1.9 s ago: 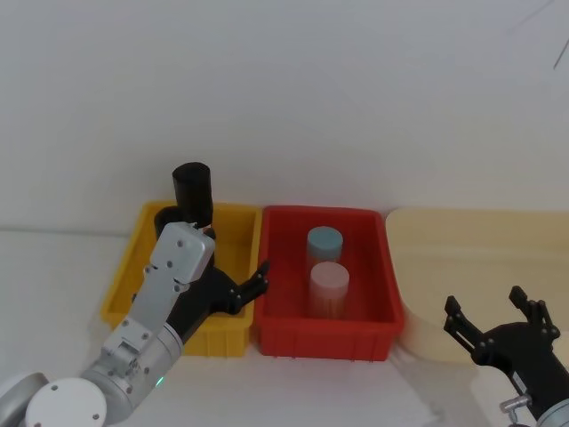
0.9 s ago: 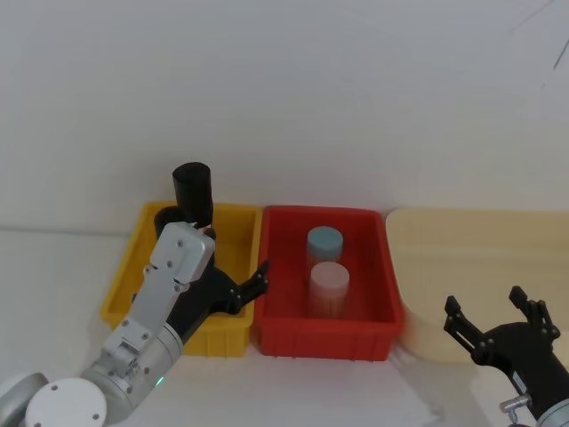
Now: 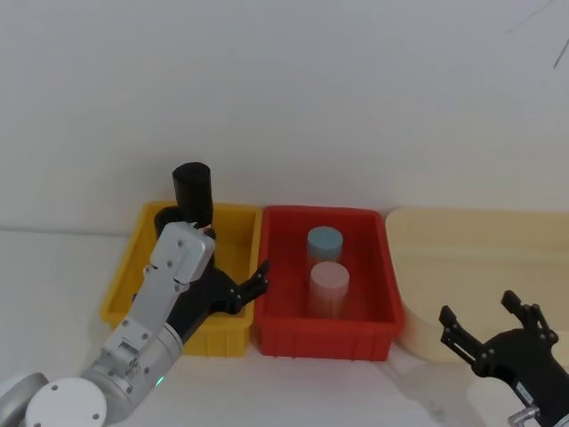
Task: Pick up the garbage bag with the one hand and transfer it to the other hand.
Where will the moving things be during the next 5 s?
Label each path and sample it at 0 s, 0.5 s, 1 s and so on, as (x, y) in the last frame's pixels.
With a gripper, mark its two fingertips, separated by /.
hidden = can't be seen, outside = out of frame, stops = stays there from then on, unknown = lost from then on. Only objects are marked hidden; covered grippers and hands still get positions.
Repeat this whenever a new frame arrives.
pink-lidded toothpick jar: (328, 291) (328, 291) (328, 291) (328, 291) (328, 291) (328, 291) (328, 291) (329, 288) (330, 281) (341, 275) (385, 273)
robot's right gripper: (443, 311)/(503, 295) (394, 320)/(447, 290) (352, 323)/(398, 287) (331, 312)/(372, 274) (319, 299)/(357, 262) (310, 289)/(348, 254) (304, 293)/(341, 258) (302, 296)/(334, 264) (304, 294)/(328, 269) (318, 259)/(344, 235) (389, 184)/(422, 163)

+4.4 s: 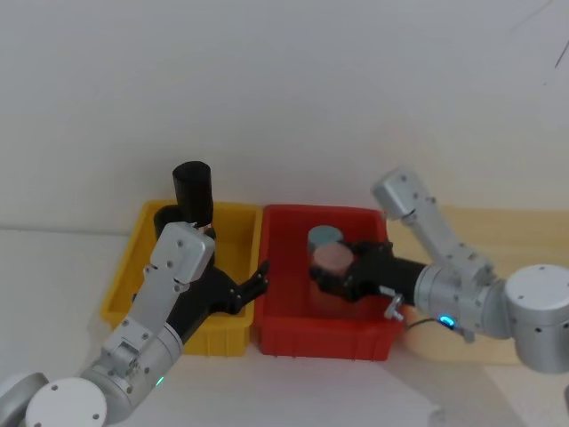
pink-lidded toothpick jar: (332, 275) (376, 273) (421, 272) (465, 270) (451, 299) (441, 316) stops
robot's left gripper: (216, 227)/(268, 260) (216, 227)/(269, 260) (216, 227)/(269, 260) (216, 227)/(269, 260) (216, 227)/(269, 260) (225, 224)/(276, 259) (240, 225)/(291, 261) (218, 239)/(273, 274) (167, 256)/(224, 284) (143, 256)/(201, 281) (144, 233)/(199, 256)
robot's right gripper: (311, 273)/(337, 248) (371, 196)/(403, 174) (446, 185)/(482, 167) (453, 233)/(491, 216) (448, 256)/(496, 233) (448, 261)/(496, 239) stops

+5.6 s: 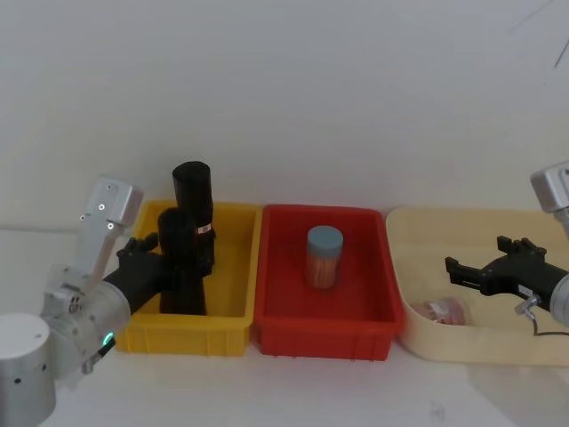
black garbage bag roll: (180, 264) (180, 262) (187, 253) (226, 218) (266, 182) (302, 164) (335, 173) (345, 176) (349, 177) stops
robot's left gripper: (158, 231)/(210, 248) (174, 234)/(210, 244) (183, 235)/(206, 242) (205, 187)/(225, 193) (250, 131)/(270, 137) (322, 139)/(341, 147) (350, 148)/(369, 157) (358, 150)/(377, 160) stops
robot's right gripper: (448, 263)/(496, 241) (448, 263)/(496, 241) (448, 263)/(496, 241) (448, 263)/(496, 241) (448, 263)/(496, 241) (448, 263)/(496, 241) (440, 260)/(487, 237) (404, 249)/(447, 222) (361, 236)/(398, 207) (339, 231)/(375, 202) (321, 226)/(357, 199)

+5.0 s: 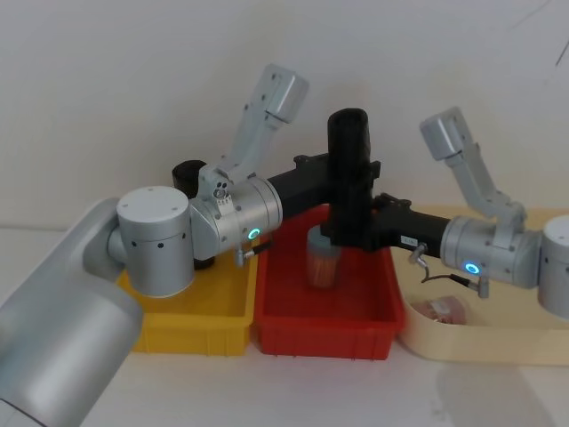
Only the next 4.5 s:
black garbage bag roll: (349, 178) (349, 176) (349, 175) (351, 174) (357, 173) (394, 174) (452, 180) (474, 209) (496, 238) (517, 268)
robot's left gripper: (361, 151)/(380, 161) (361, 151)/(379, 161) (361, 151)/(379, 161) (356, 148)/(388, 165) (348, 145)/(395, 169) stops
robot's right gripper: (321, 226)/(357, 199) (313, 218)/(348, 194) (314, 212)/(340, 195) (317, 209)/(339, 195) (323, 209)/(346, 195) (360, 208)/(386, 197) (421, 213)/(449, 204) (467, 233)/(517, 220) (488, 241)/(540, 228) (494, 243)/(547, 231)

